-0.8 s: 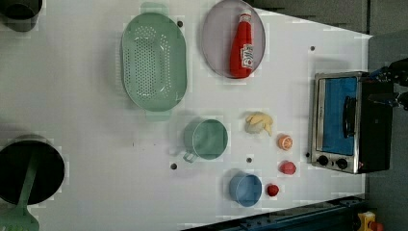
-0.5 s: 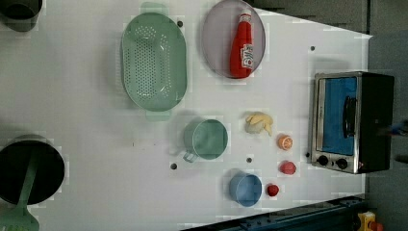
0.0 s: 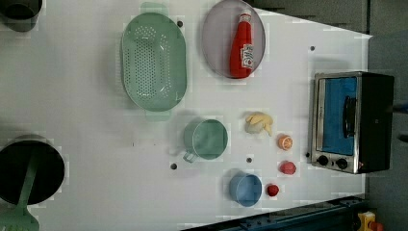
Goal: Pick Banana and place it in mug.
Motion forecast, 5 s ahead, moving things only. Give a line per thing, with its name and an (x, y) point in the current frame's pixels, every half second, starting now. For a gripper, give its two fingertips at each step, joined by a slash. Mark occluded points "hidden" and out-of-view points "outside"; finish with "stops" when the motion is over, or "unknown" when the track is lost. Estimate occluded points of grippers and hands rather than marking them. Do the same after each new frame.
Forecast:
peeled toy banana: (259, 123) (259, 123) (259, 123) (259, 123) (267, 122) (313, 122) (332, 119) (287, 130) (230, 142) (214, 143) (210, 142)
black robot gripper: (390, 108)/(399, 137) (296, 111)/(312, 132) (280, 114)/(295, 130) (264, 117)/(277, 128) (258, 120)/(269, 127) (304, 119)/(315, 128) (321, 117)/(335, 127) (277, 128)/(291, 139) (223, 139)/(235, 149) (208, 136)/(222, 150) (214, 132)/(231, 152)

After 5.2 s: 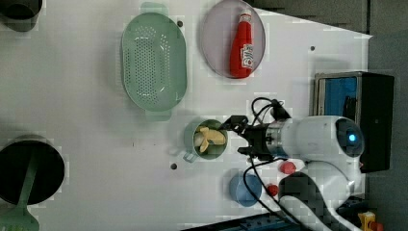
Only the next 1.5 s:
black robot gripper: (219, 128)/(238, 150) (286, 116)/(305, 144) (365, 105)/(381, 138) (386, 109)/(406, 140)

